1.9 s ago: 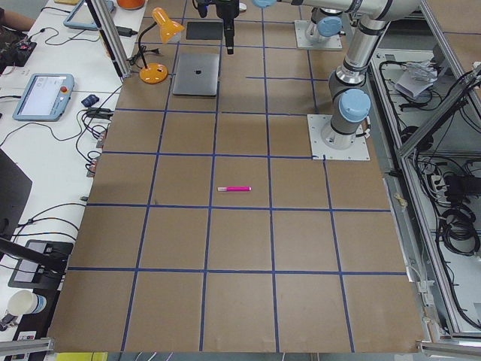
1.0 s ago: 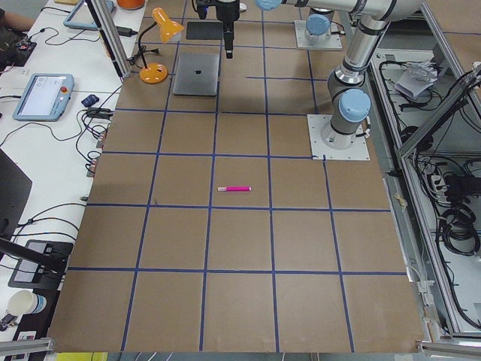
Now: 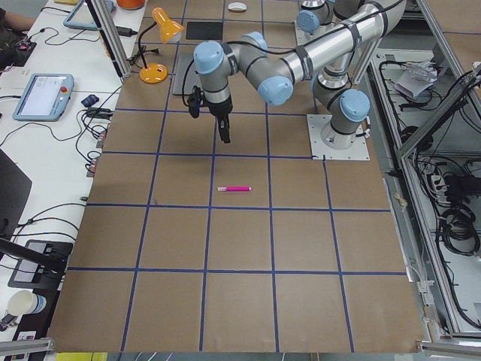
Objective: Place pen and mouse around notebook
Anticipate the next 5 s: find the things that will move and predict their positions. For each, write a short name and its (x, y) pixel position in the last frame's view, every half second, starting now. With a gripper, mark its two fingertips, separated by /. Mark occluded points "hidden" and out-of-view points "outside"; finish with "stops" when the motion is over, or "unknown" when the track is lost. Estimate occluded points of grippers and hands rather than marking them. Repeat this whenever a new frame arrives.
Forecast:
pink pen: (234, 189) (234, 189) (234, 189) (233, 188) (233, 187) (232, 184) (234, 156) (235, 129) (237, 104) (240, 79) (240, 69)
white computer mouse: (238, 7) (238, 7) (238, 7) (235, 5) (232, 3) (229, 2) (215, 13) (204, 22) (204, 25) stops
right gripper: (227, 143)/(224, 138) (234, 170)/(232, 164) (241, 198)/(239, 189) (240, 199)/(239, 191) (238, 194)/(237, 188) (237, 186)/(236, 182) (238, 158)/(236, 155) (239, 131)/(236, 128) (241, 104)/(238, 102) (243, 77)/(240, 76) (243, 68)/(240, 67)
left gripper: outside outside (237, 10)/(237, 4) (235, 8)/(235, 3) (232, 7)/(232, 1) (229, 6)/(229, 1) (215, 16)/(215, 11) (204, 25)/(204, 19) (203, 27)/(203, 20) (202, 29)/(203, 22) (208, 8)/(209, 2)

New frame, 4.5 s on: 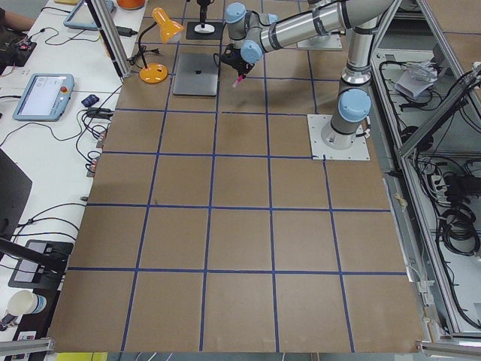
pink pen: (240, 79) (240, 69) (242, 71) (243, 73) (243, 77) stops
right gripper: (243, 77)/(240, 76) (243, 68)/(240, 67) (244, 69)/(240, 68) (245, 71)/(241, 70) (247, 75)/(241, 73) (246, 75)/(239, 72) (242, 73)/(237, 69) (236, 71)/(234, 67) (230, 70)/(231, 64) (227, 67)/(227, 62) (224, 65)/(223, 59)
left gripper: (202, 29)/(203, 22) (208, 8)/(209, 2) outside outside outside outside outside outside outside outside outside

